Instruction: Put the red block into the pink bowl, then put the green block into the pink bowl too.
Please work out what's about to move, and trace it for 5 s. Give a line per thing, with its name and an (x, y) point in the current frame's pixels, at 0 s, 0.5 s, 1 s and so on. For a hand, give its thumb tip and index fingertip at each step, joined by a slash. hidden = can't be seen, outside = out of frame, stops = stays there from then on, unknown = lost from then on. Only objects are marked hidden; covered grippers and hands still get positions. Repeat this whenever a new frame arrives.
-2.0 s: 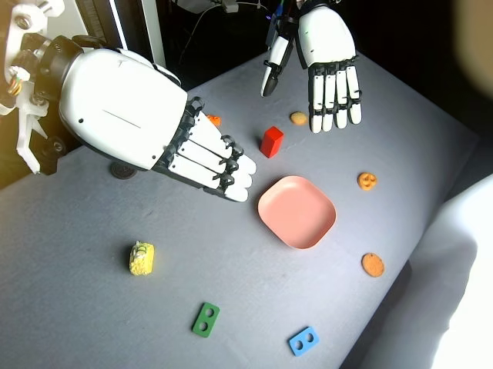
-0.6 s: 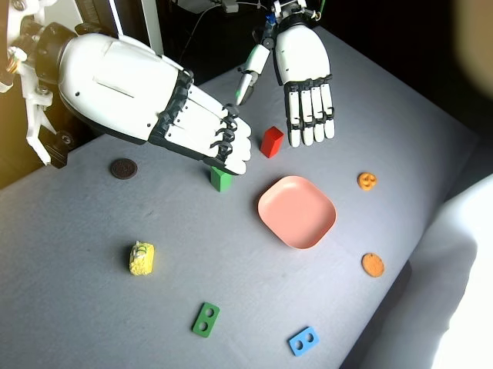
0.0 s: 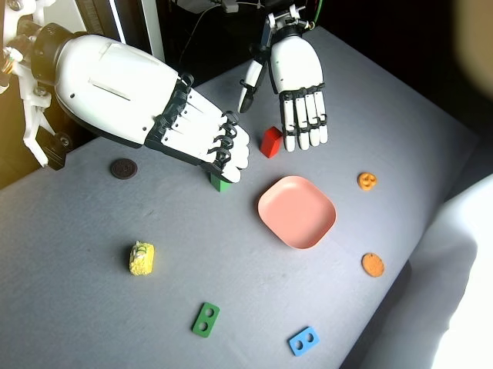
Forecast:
left hand: (176, 104)/(246, 141) (177, 112)/(239, 149) (182, 118)/(232, 157) stops
right hand: (241, 111)/(290, 150) (246, 117)/(291, 154) (251, 122)/(291, 158) (249, 125)/(287, 162) (254, 126)/(291, 161) (256, 127)/(293, 163) (255, 128)/(293, 163) (256, 128)/(293, 163) (257, 128)/(293, 163) (258, 128)/(292, 161) (260, 128)/(290, 159)

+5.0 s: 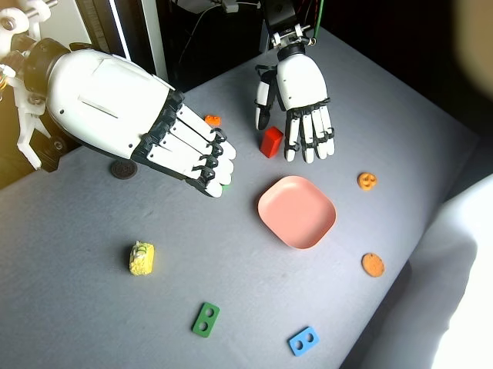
red block: (271, 142) (271, 142) (271, 142) (271, 142) (271, 142) (270, 142) (269, 140) (278, 143) (284, 149) (284, 165) (290, 181)
right hand: (260, 128)/(290, 159) (259, 129)/(287, 160) (259, 130)/(287, 160) (259, 131)/(287, 160) (259, 131)/(284, 157) (261, 131)/(280, 153) (263, 131)/(276, 148) (272, 134)/(286, 152) (278, 139)/(292, 159) (278, 155)/(292, 175) (284, 169)/(298, 191)

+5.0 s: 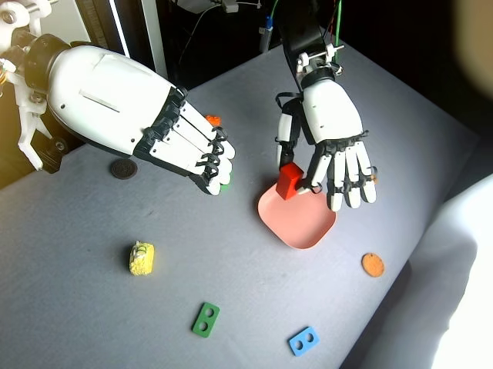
red block: (290, 181) (310, 188) (320, 195) (327, 199) (324, 208) (314, 221) (300, 219) stops
left hand: (186, 115)/(233, 156) (186, 115)/(233, 156) (186, 115)/(234, 156) (186, 115)/(234, 155) (186, 115)/(233, 156) (186, 115)/(233, 156) (186, 115)/(234, 155) (178, 136)/(221, 170) (196, 139)/(238, 174) (221, 137)/(263, 174) (223, 155)/(270, 172)
right hand: (284, 169)/(298, 191) (303, 176)/(320, 198) (313, 183)/(330, 205) (320, 188)/(336, 209) (320, 189)/(339, 213) (313, 189)/(340, 219) (311, 190)/(345, 221) (323, 171)/(371, 202) (317, 144)/(372, 179) (307, 115)/(365, 156) (287, 91)/(336, 139)

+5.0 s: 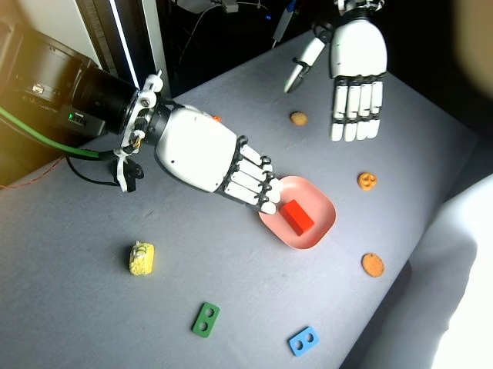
left hand: (223, 155)/(270, 172) (216, 167)/(251, 184) (214, 168)/(251, 186) (212, 169)/(247, 186) (211, 170)/(246, 188) (212, 170)/(244, 187) (212, 170)/(240, 187) (212, 171)/(237, 189) (213, 171)/(237, 189) (213, 171)/(237, 188) (215, 171)/(230, 183)
right hand: (287, 91)/(336, 139) (275, 85)/(312, 137) (278, 87)/(313, 136) (281, 89)/(313, 135) (283, 90)/(313, 135) (285, 91)/(313, 134) stops

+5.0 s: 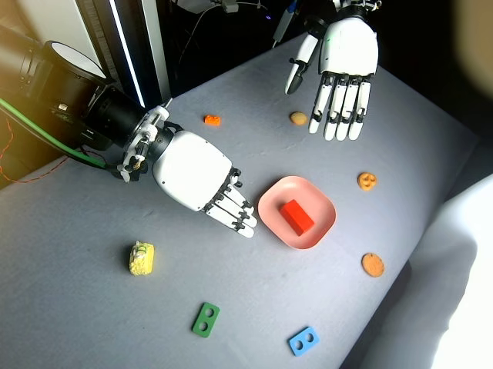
left hand: (215, 171)/(230, 183) (227, 164)/(243, 175) (243, 169)/(260, 181) (257, 204)/(273, 216) (270, 216)/(287, 228) (278, 218)/(295, 230) (286, 218)/(303, 230) (291, 211)/(309, 224) (290, 211)/(309, 224) (288, 207)/(311, 223) (285, 191)/(314, 207)

